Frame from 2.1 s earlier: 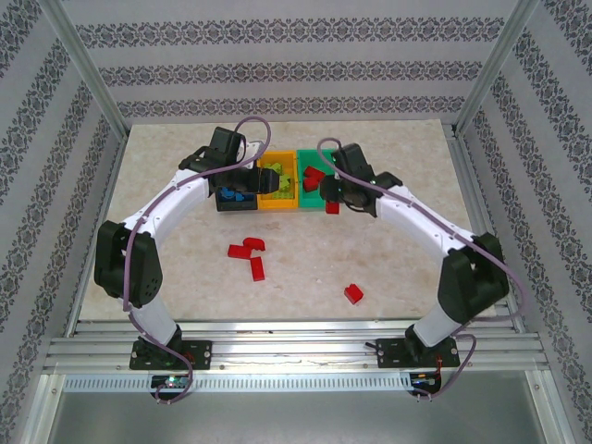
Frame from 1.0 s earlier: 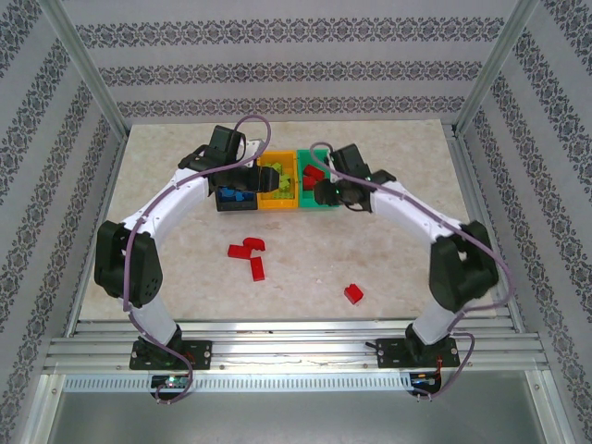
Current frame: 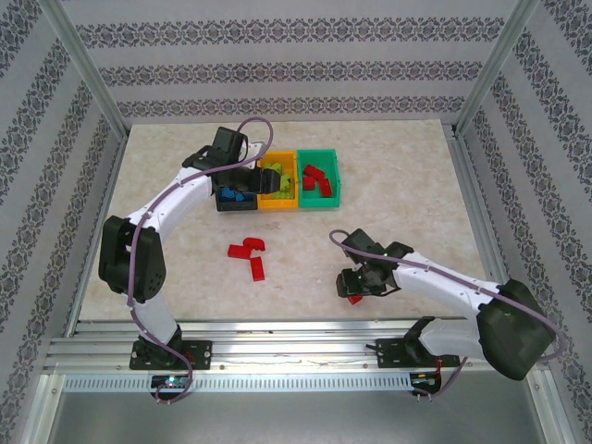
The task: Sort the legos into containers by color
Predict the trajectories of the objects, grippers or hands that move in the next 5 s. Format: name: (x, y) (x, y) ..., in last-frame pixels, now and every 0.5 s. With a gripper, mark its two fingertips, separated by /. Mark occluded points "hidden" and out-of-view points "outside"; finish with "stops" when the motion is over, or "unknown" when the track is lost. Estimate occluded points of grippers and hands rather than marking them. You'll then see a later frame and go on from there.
small red lego block: (353, 293) (352, 294) (338, 246) (325, 199) (319, 177) (319, 173) stops
robot's left gripper: (263, 186)/(278, 185) (264, 186)/(279, 186) (264, 186)/(279, 186) (264, 186)/(279, 186) (264, 186)/(279, 185) (264, 186)/(279, 186) (266, 190)/(282, 191) (246, 235)/(268, 242) (243, 237)/(266, 245) (244, 241)/(266, 250) (246, 243)/(264, 250)
robot's right gripper: (343, 290)/(359, 289) (343, 291)/(355, 289) (326, 242)/(336, 242) (312, 185)/(322, 185) (310, 168)/(324, 168) (319, 223)/(332, 221) stops

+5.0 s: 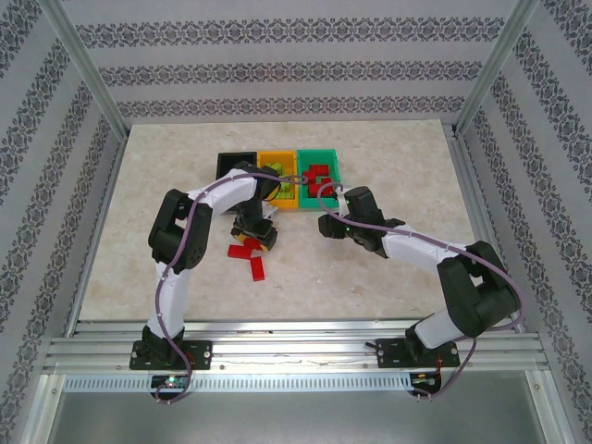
red rounded lego brick: (253, 243) (259, 231) (301, 170) (313, 179) (314, 186) stops
red rectangular lego brick: (240, 252) (240, 252) (240, 252) (240, 252) (240, 252) (240, 252) (240, 252) (247, 242) (266, 217) hidden (317, 181)
robot's left gripper: (246, 243)/(264, 250) (254, 231)/(271, 236) (289, 169)/(307, 171) (298, 164)/(321, 166) (270, 206)/(294, 210) (230, 251)/(258, 254) (228, 248)/(254, 250) (232, 250)/(250, 252) (257, 217)/(273, 216) (287, 180)/(303, 179) (298, 161)/(323, 161)
robot's right gripper: (322, 222)/(336, 219) (323, 221)/(337, 219) (340, 216)/(353, 217) stops

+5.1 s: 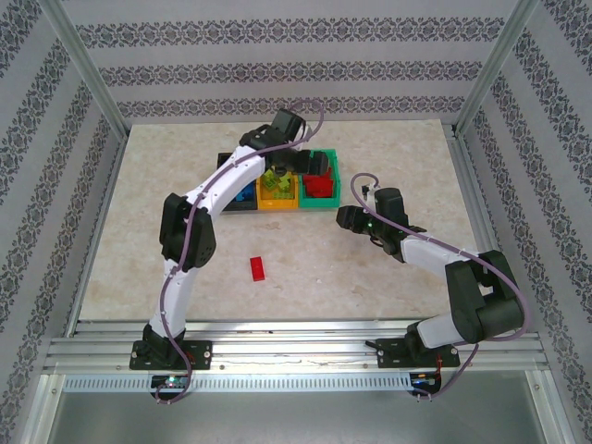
red rectangular lego brick: (257, 268) (257, 268) (257, 268) (268, 251) (287, 221) (305, 191) (315, 179) (320, 178) (324, 178) stops
robot's left gripper: (295, 167)/(321, 168) (263, 206)/(289, 208) (246, 264)/(272, 267) (250, 271)/(267, 272) (262, 262)/(271, 263) (294, 216)/(303, 217) (312, 171)/(321, 172) (305, 171)/(328, 171) (269, 193)/(294, 194) (203, 217)/(230, 210) (165, 222)/(195, 211)
robot's right gripper: (339, 213)/(351, 215) (338, 212)/(351, 214) (338, 213)/(350, 216) (337, 214)/(350, 216) (337, 214)/(349, 216) (337, 214)/(349, 216) (337, 215)/(349, 217) (336, 216)/(349, 218) (337, 215)/(350, 217) (351, 209)/(365, 211) (403, 205)/(434, 218)

